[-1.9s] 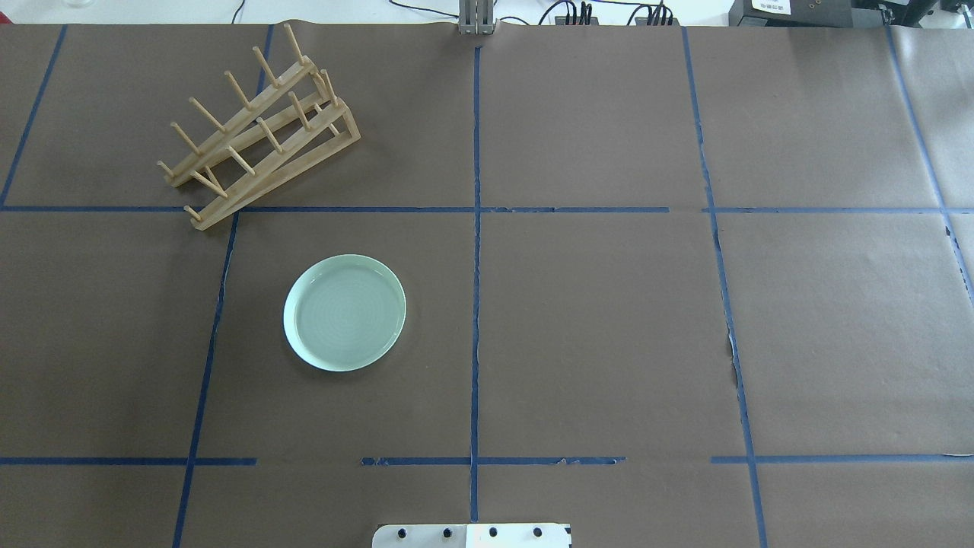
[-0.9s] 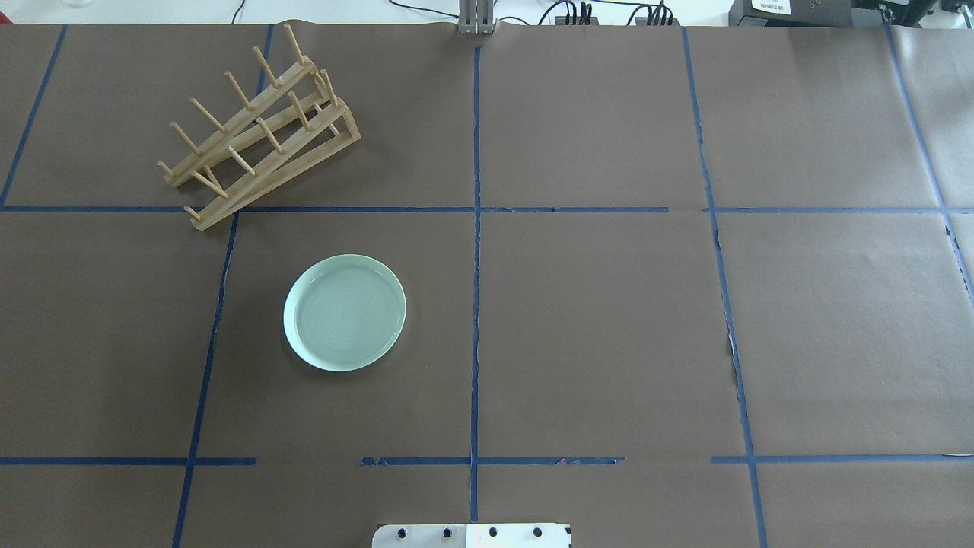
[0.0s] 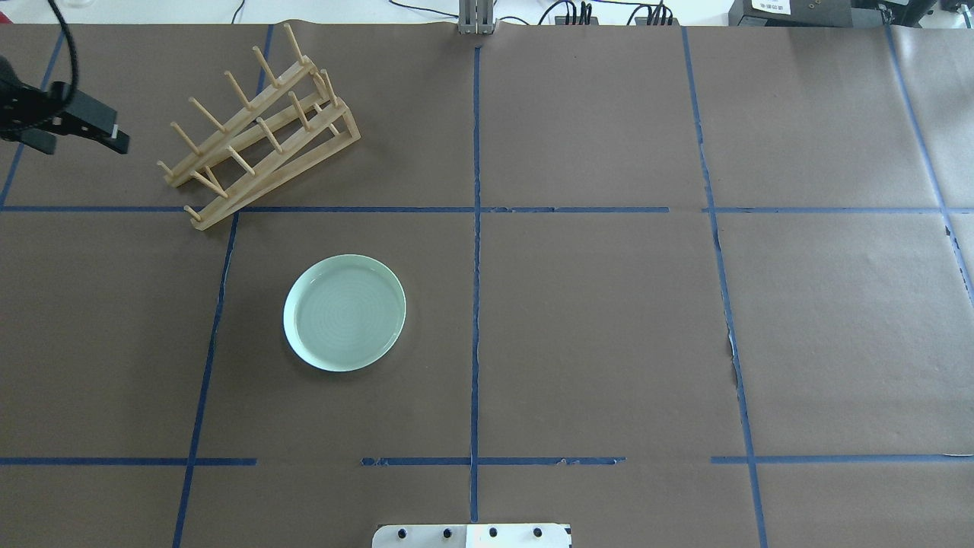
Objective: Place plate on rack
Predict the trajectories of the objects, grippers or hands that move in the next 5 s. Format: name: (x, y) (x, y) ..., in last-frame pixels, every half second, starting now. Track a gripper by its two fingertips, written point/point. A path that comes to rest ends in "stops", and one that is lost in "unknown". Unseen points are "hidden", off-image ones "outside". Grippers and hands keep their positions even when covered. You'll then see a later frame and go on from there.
pale green plate: (345, 312) (345, 312) (345, 312) (345, 312) (345, 312) (345, 312) (342, 311) (341, 311) (330, 294) (272, 201) (209, 77)
robot's left gripper: (98, 158)/(165, 155) (247, 217)/(313, 211) (321, 274)/(384, 265) (363, 300)/(421, 293) (373, 306)/(429, 298) (374, 307)/(425, 300) (384, 307)/(415, 303) (400, 305)/(403, 304) (384, 264)/(386, 263) (317, 137)/(319, 137) (245, 10)/(246, 9)

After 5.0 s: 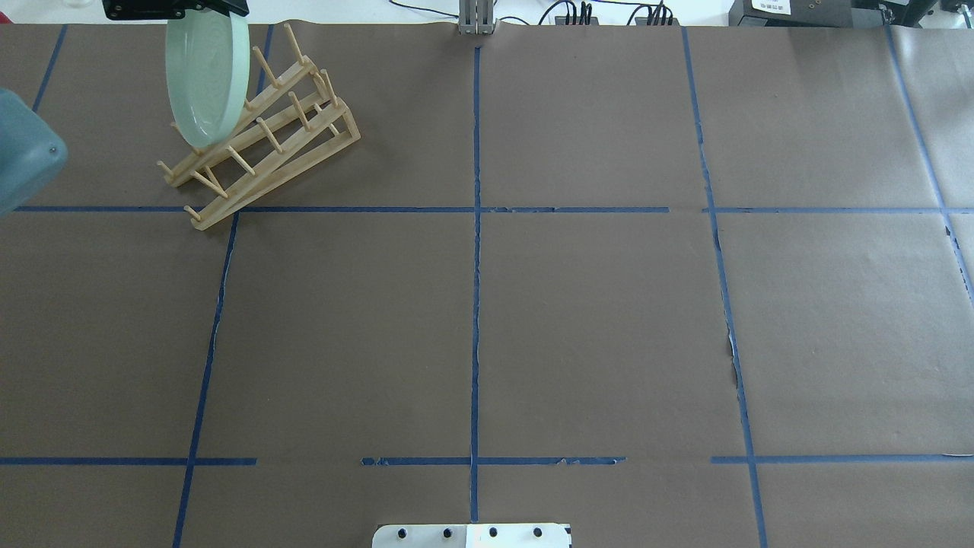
pale green plate: (207, 73) (237, 47) (267, 22) (290, 18) (278, 22) (271, 21) (271, 21) (272, 27) (280, 44) (285, 59) (291, 61)
robot's left gripper: (243, 8)/(245, 7) outside outside outside outside outside outside outside outside (265, 10)/(265, 9) (266, 17)/(266, 13)

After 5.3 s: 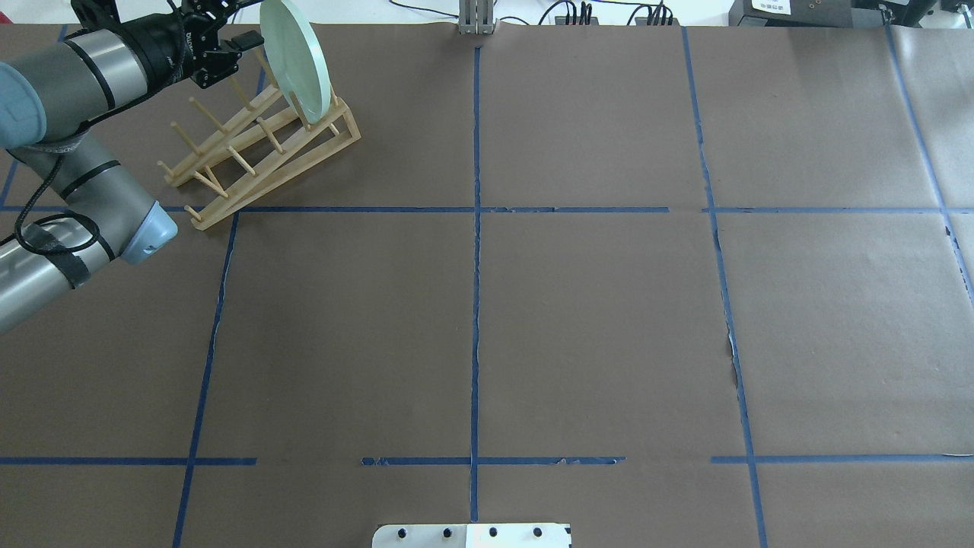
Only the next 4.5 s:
robot's left gripper: (263, 35)/outside (248, 44)/outside (197, 29)/outside (126, 38)/(181, 31) (3, 40)/(71, 62) outside outside outside outside outside

